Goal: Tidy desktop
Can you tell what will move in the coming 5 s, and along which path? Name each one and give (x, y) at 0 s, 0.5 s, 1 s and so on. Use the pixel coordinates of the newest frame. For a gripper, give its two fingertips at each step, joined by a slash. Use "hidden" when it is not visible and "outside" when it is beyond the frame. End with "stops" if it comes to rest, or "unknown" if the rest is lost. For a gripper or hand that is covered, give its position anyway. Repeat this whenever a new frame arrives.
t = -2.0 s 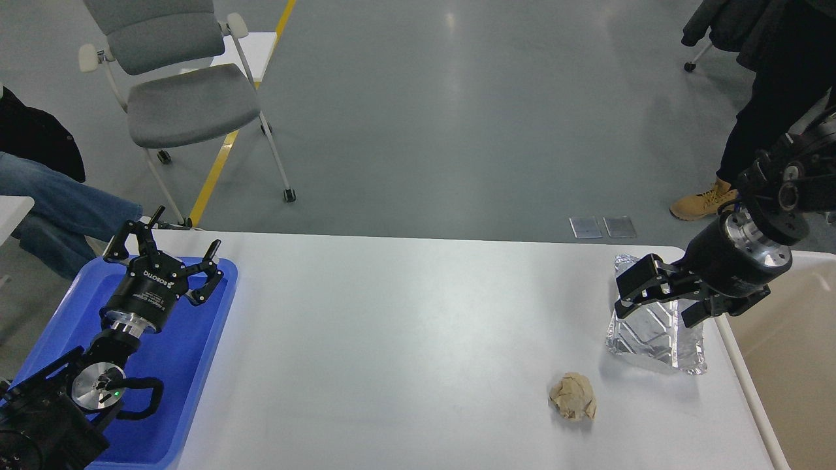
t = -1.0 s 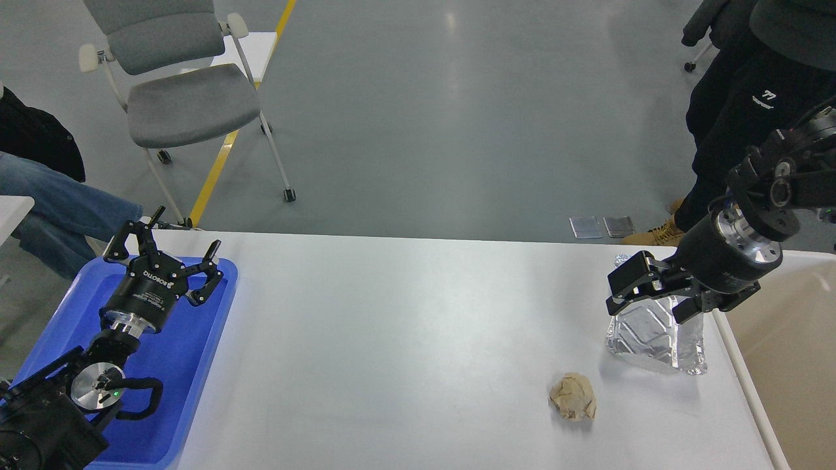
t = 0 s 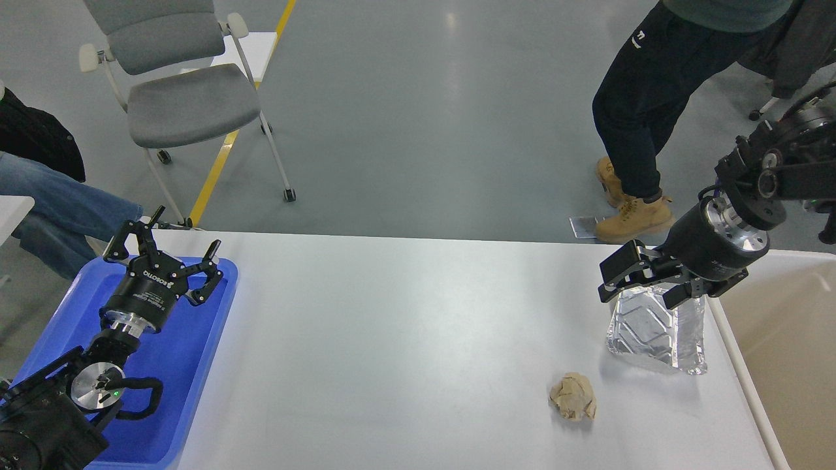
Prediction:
aluminum foil tray: (656, 315) (656, 315) (656, 315) (656, 315) (656, 315) (656, 315) (656, 315) (656, 315) (663, 315) (669, 285) (676, 247)
robot's right gripper: (593, 286)/(650, 293) (601, 268)/(657, 276) (642, 235)/(697, 244) (687, 250)/(743, 258) (694, 297)/(747, 304) (687, 310)/(737, 319) (679, 322)/(722, 329) (674, 340)/(686, 341) (677, 349)/(677, 349) (684, 325)/(684, 325) (695, 285)/(695, 285)

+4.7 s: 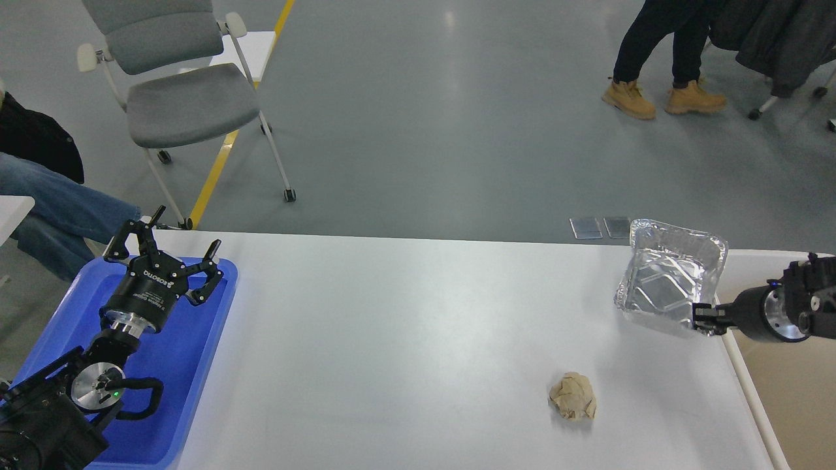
aluminum foil tray: (671, 274) (680, 224) (691, 183) (739, 171) (793, 175) hidden hidden (816, 356) (810, 360) hidden hidden
robot's right gripper: (691, 307)/(691, 307) (702, 262)/(702, 262) (714, 210)/(714, 210) (748, 199)/(748, 199) outside outside outside outside outside outside outside

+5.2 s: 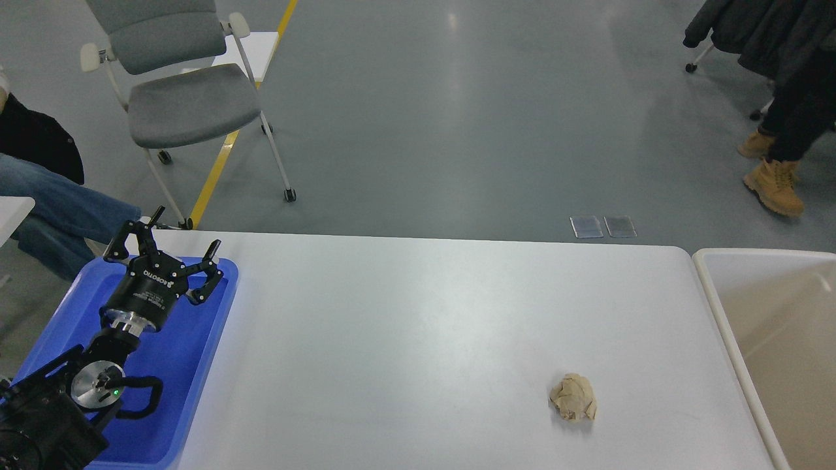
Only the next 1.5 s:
robot's right gripper: (833, 20)/outside (673, 52)/(733, 66) (640, 178)/(703, 182) (649, 254)/(712, 272)

